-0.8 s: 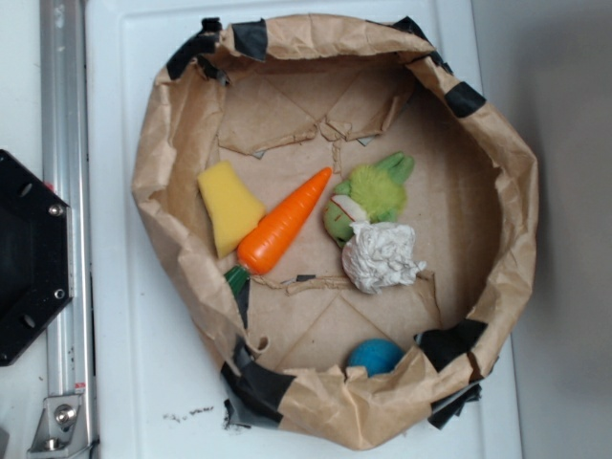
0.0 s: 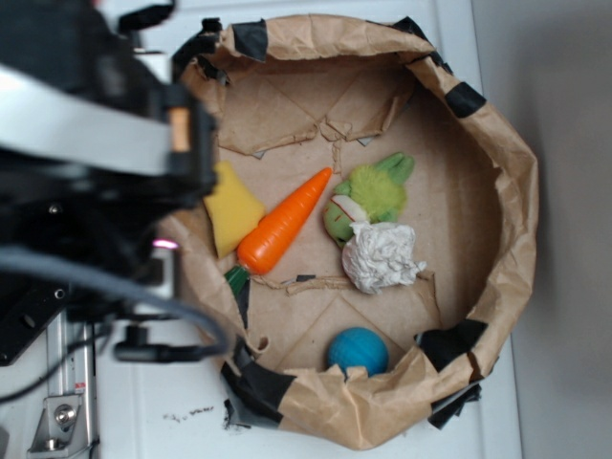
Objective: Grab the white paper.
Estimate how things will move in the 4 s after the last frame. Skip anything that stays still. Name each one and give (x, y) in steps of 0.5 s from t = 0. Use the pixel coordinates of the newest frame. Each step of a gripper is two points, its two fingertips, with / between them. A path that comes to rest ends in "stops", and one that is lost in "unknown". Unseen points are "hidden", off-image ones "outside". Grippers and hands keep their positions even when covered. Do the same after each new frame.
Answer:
crumpled white paper: (381, 256) (381, 256) (381, 256) hidden (398, 262) hidden hidden hidden hidden
blue ball: (358, 356) (354, 349) (350, 341) (356, 350) (372, 361) (376, 363) (372, 357) (367, 353) (357, 348)
green plush toy: (366, 199) hidden hidden hidden hidden (350, 199) hidden hidden (340, 197)
robot's right gripper: (151, 124)/(155, 267) (340, 137)/(315, 244) (401, 193)/(355, 269) (384, 225)/(352, 278) (407, 205)/(378, 281) (407, 196)/(374, 286) (391, 196)/(362, 273) (383, 213)/(366, 273) (374, 147)/(384, 225)

